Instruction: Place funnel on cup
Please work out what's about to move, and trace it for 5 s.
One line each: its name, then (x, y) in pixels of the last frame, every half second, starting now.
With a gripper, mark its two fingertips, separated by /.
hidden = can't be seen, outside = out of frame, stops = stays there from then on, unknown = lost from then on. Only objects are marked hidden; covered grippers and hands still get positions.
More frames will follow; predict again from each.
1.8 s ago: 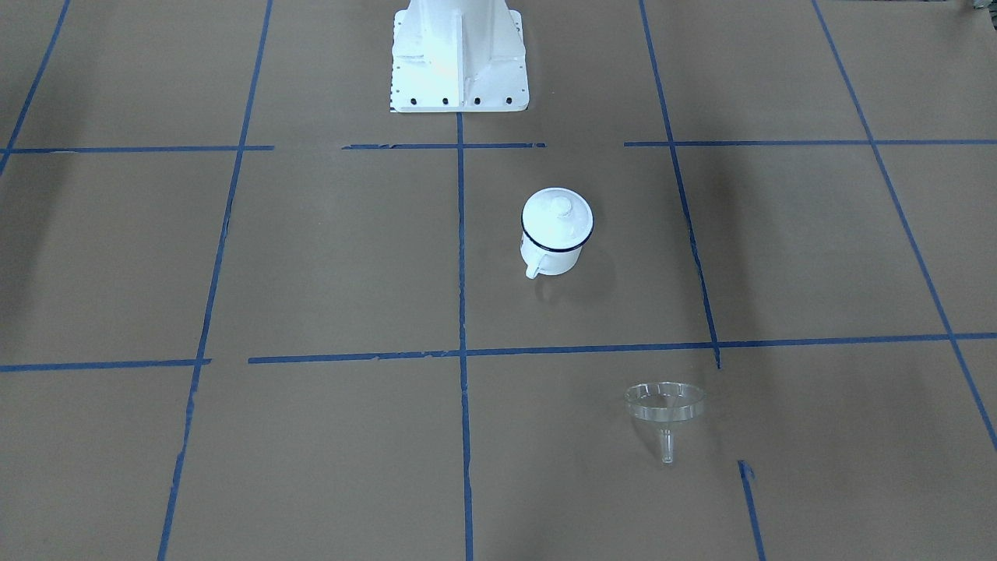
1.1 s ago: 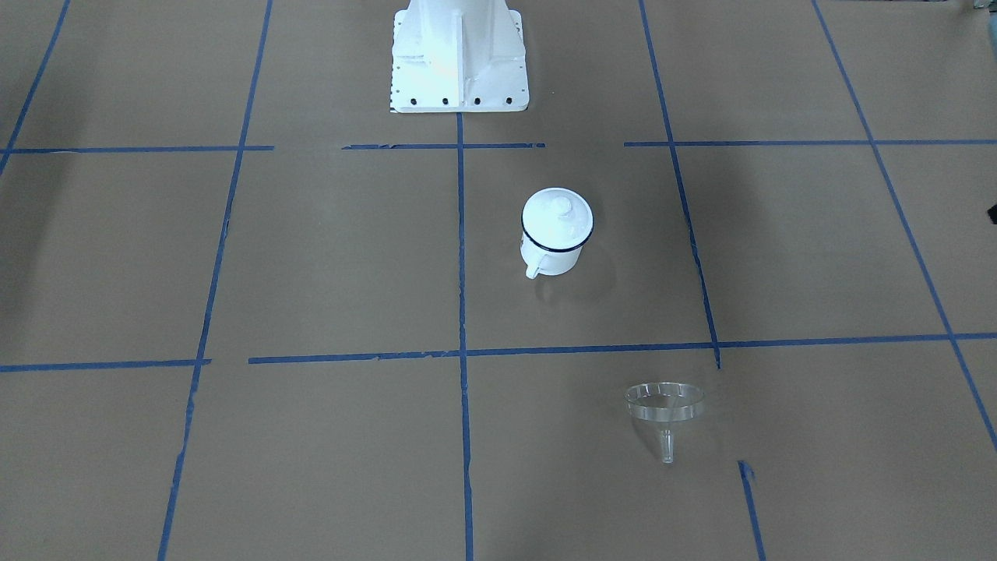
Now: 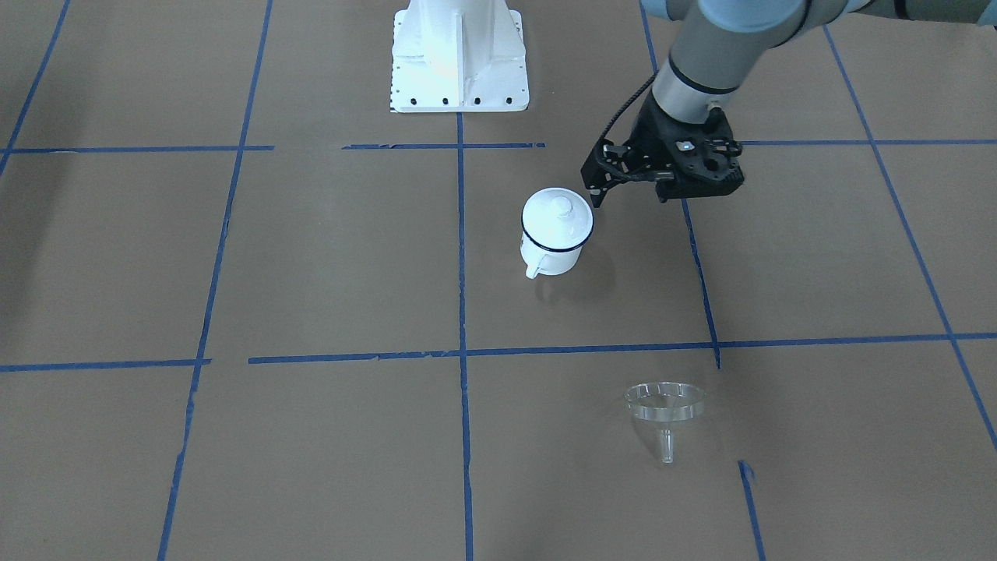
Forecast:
white round lid: (556, 215) (556, 215) (556, 215) (556, 215) (556, 215) (565, 212) (606, 199) (646, 186) (660, 217) (667, 242) (669, 260)
robot's left gripper: (660, 201)/(600, 205) (600, 195)/(542, 199) (585, 204)/(536, 208) (582, 206)/(539, 210) (571, 207)/(548, 209) (574, 198)/(552, 200) (608, 179)/(584, 180) (661, 171)/(638, 170) (679, 202)/(657, 201) (682, 250)/(661, 249) (688, 256)/(663, 254)

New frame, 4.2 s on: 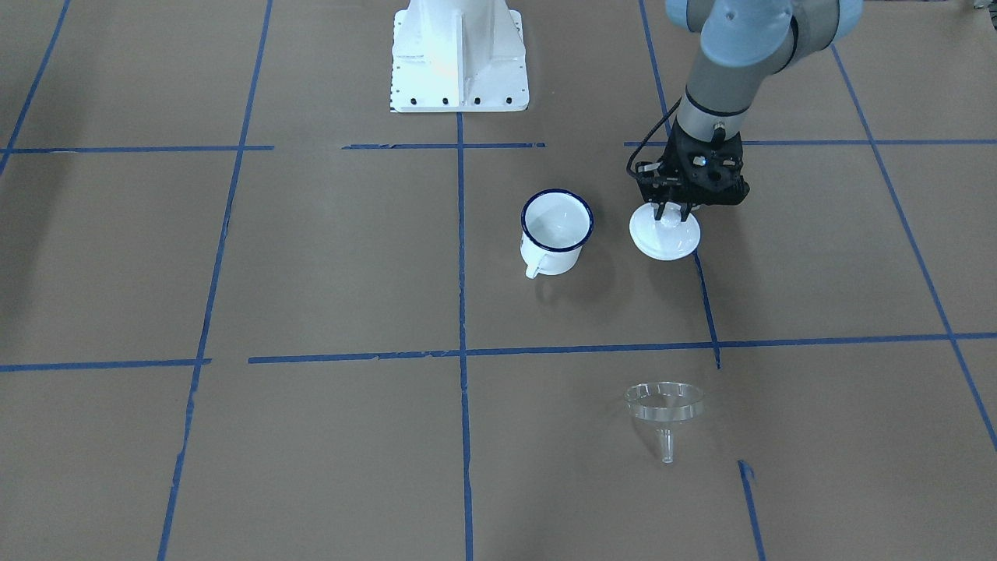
white round lid: (665, 232) (668, 250) (670, 268) stops
robot's left gripper: (679, 230)/(658, 229) (685, 255)/(665, 253) (694, 254)/(655, 251) (718, 262)/(660, 261) (701, 278)/(654, 295) (691, 339)/(673, 367) (678, 369)/(672, 398) (665, 383)/(661, 415) (666, 399)/(664, 429) (666, 416)/(665, 428) (666, 424)/(666, 425)

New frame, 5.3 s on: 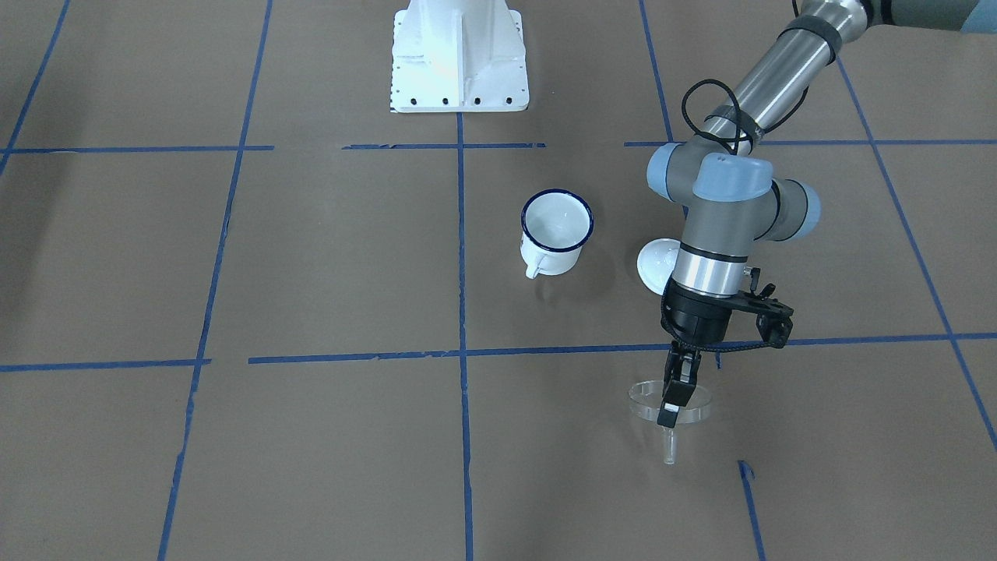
clear funnel: (670, 410) (686, 349) (678, 265) (642, 193) (598, 169) (572, 182) (566, 196) (560, 211) stops
robot's left gripper: (668, 421)/(668, 423) (665, 371)/(664, 372) (655, 275)/(653, 276) (598, 192)/(596, 192) (555, 168)/(552, 168) (531, 181)/(528, 181) (523, 186)/(520, 186) (537, 188)/(515, 189) (560, 177)/(502, 178) (653, 202)/(589, 193) (908, 244)/(836, 231)

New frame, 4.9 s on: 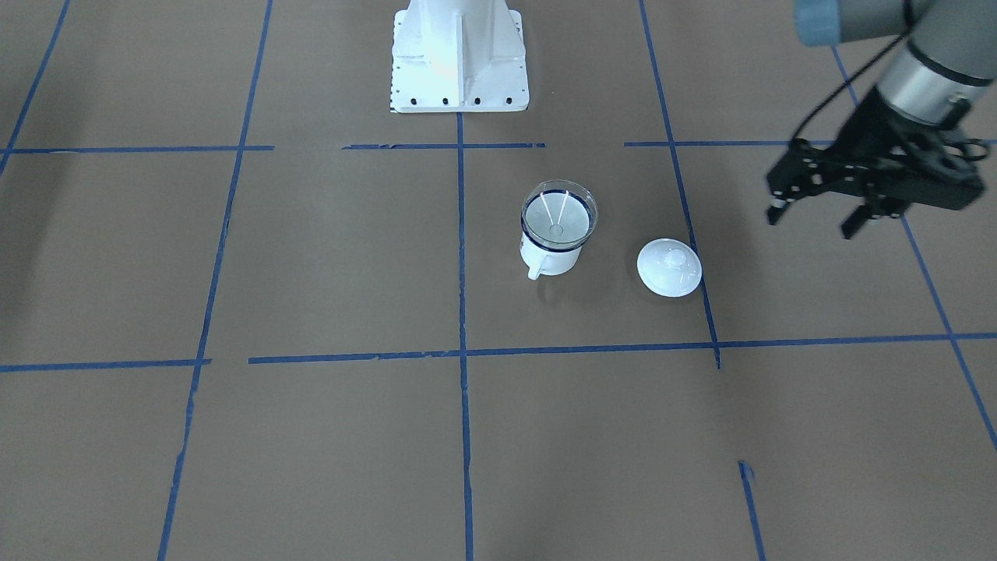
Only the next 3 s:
robot's left gripper: (863, 238)/(793, 225) outside outside outside stops

